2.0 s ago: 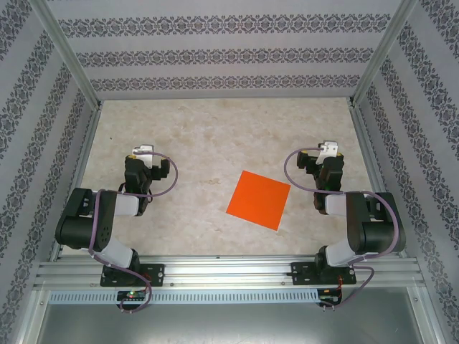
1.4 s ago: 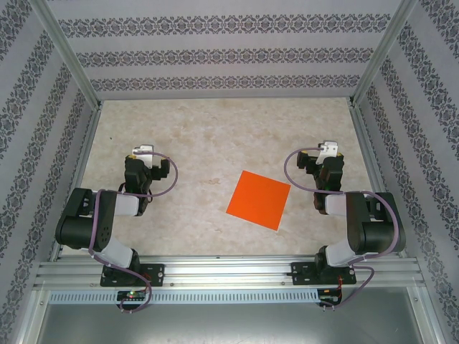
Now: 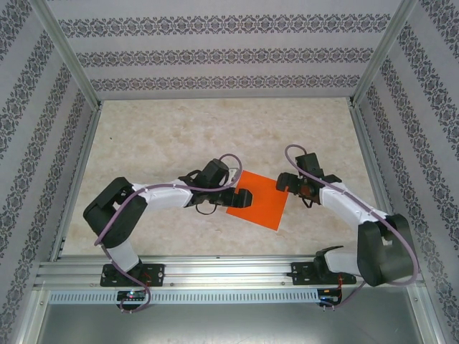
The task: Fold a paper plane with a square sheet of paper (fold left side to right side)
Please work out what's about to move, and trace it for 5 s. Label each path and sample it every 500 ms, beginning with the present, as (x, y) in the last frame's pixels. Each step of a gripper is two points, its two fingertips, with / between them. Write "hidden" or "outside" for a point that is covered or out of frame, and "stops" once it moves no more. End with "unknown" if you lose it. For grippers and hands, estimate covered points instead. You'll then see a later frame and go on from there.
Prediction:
orange square paper sheet: (259, 199) (259, 199) (258, 199) (255, 196) (258, 192) (271, 171) (255, 144) (241, 147) (234, 164) (227, 181) (228, 186)
robot's left gripper: (234, 201)/(250, 202) (238, 205)/(255, 206) (237, 206)/(254, 206) (237, 206)/(254, 206) (234, 200)/(252, 201) (200, 164)/(217, 163) (209, 148)/(220, 155) (218, 149)/(220, 153) (218, 156)/(218, 156) (210, 185)/(211, 185) (209, 190)/(210, 190)
robot's right gripper: (282, 184)/(305, 191) (271, 184)/(294, 189) (267, 186)/(288, 191) (254, 190)/(270, 194) (258, 187)/(263, 189) (263, 164)/(266, 165) (251, 142)/(252, 140) (243, 146)/(244, 144) (251, 139)/(258, 135) (262, 155)/(278, 161) (250, 173)/(259, 179)

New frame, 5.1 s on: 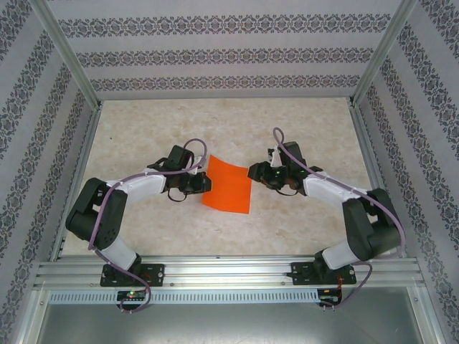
orange square paper sheet: (228, 186) (230, 187) (233, 187) (235, 187) (236, 187) (236, 187) (238, 187) stops
robot's left gripper: (210, 189)/(211, 188) (212, 188)/(221, 186) (219, 187)/(228, 186) (228, 189)/(238, 188) (230, 189)/(240, 188) (231, 188)/(240, 187) (222, 182)/(234, 181) (221, 189)/(231, 186) (224, 189)/(233, 187) (230, 189)/(238, 187) (228, 190)/(237, 188)
robot's right gripper: (247, 175)/(255, 180) (240, 180)/(245, 183) (240, 182)/(245, 185) (239, 164)/(247, 171) (234, 168)/(240, 175) (234, 171)/(234, 172) (240, 171)/(240, 172) (245, 178)/(245, 178) (246, 179)/(247, 180) (251, 173)/(258, 178) (256, 175)/(264, 180)

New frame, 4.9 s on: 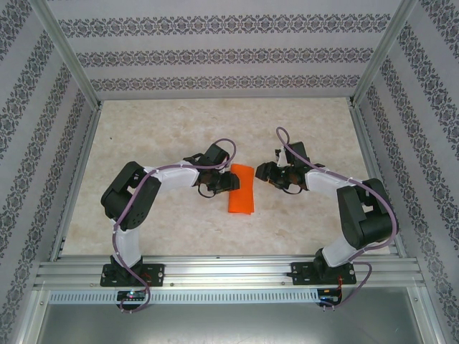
robot's right gripper: (256, 175)/(264, 180) (255, 175)/(264, 180) (254, 176)/(263, 181) (254, 177)/(262, 181) (254, 178)/(262, 182) (254, 178)/(262, 182) (254, 178)/(262, 182) (253, 179)/(261, 183) (251, 182)/(256, 185) (248, 186)/(252, 188) (247, 188)/(251, 190)

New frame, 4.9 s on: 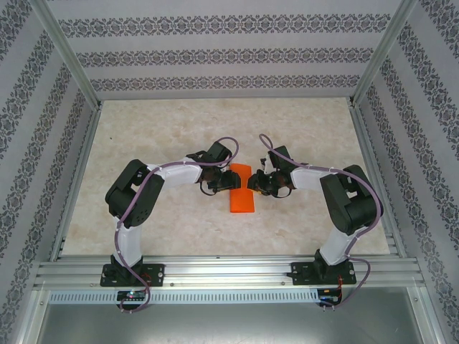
robot's left gripper: (227, 189)/(238, 187) (227, 189)/(238, 187) (231, 179)/(237, 178) (240, 189)/(244, 187) (233, 192)/(237, 192) (232, 194)/(235, 193) (232, 194)/(234, 193) (232, 194)/(235, 194) (235, 199)/(238, 199) (236, 205)/(239, 205) (239, 212)/(242, 212)
robot's right gripper: (247, 188)/(251, 190) (247, 189)/(250, 191) (247, 189)/(250, 191) (247, 189)/(250, 191) (247, 189)/(250, 191) (246, 187)/(250, 188) (238, 173)/(240, 174) (236, 178)/(239, 179) stops

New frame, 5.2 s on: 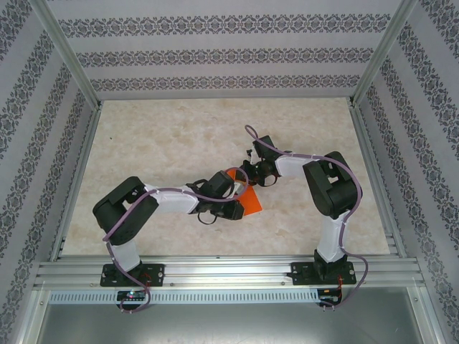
robot's left gripper: (239, 215)/(242, 216) (235, 217)/(239, 218) (237, 199)/(241, 199) (235, 206)/(239, 205) (236, 206)/(239, 205) (235, 205)/(239, 205) (239, 196)/(244, 196) (236, 196)/(241, 196) (232, 189)/(236, 188) (224, 175)/(228, 174) (232, 181)/(236, 180)
robot's right gripper: (236, 179)/(239, 181) (236, 179)/(238, 180) (236, 179)/(238, 180) (236, 176)/(240, 178) (254, 174)/(258, 176) (250, 205)/(253, 206) stops

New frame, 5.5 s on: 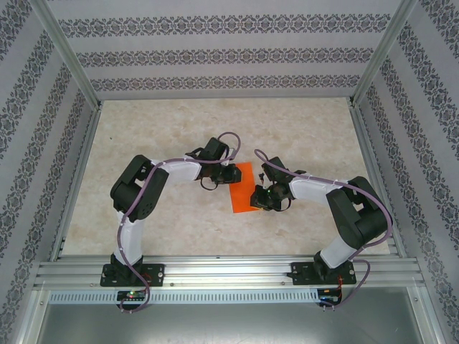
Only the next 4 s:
robot's left gripper: (236, 180)/(240, 180) (234, 179)/(238, 178) (225, 165)/(229, 164) (218, 167)/(223, 166) (216, 186)/(224, 185) (216, 191)/(226, 190) (211, 192)/(224, 191) (211, 191)/(225, 190) (218, 193)/(227, 192)
robot's right gripper: (252, 206)/(254, 207) (252, 206)/(254, 207) (252, 206)/(255, 207) (251, 204)/(255, 205) (254, 190)/(263, 193) (249, 187)/(259, 190) (248, 187)/(258, 190) (244, 197)/(254, 200) (245, 195)/(255, 198)

